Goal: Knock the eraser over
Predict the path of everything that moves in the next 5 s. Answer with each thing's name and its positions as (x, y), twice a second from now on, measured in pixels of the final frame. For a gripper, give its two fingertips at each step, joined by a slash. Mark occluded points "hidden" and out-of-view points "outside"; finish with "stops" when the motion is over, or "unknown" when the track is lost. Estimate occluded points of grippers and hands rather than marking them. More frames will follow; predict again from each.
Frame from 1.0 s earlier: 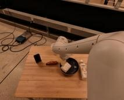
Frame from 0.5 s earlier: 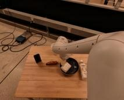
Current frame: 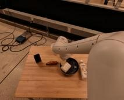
robot's right gripper: (64, 66)/(72, 56) (64, 66)/(72, 56) (64, 66)/(72, 56) (64, 66)/(72, 56) (63, 65)/(71, 55) (57, 62)/(65, 52) (50, 59)/(57, 48) (43, 58)/(49, 46) (36, 57)/(41, 45) (34, 60)/(37, 48) (35, 64)/(37, 52)

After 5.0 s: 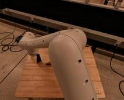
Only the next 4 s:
black whiteboard eraser: (38, 58) (38, 58) (38, 58) hidden (38, 58) (38, 58) (38, 59) (39, 59) (43, 67)
robot's right gripper: (35, 64)/(37, 52) (35, 67)/(36, 55) (37, 72)/(37, 59) (40, 73)/(41, 61) (39, 68)/(40, 56) (34, 64)/(35, 52) (31, 66)/(30, 53) (33, 70)/(33, 58) (38, 72)/(40, 61)

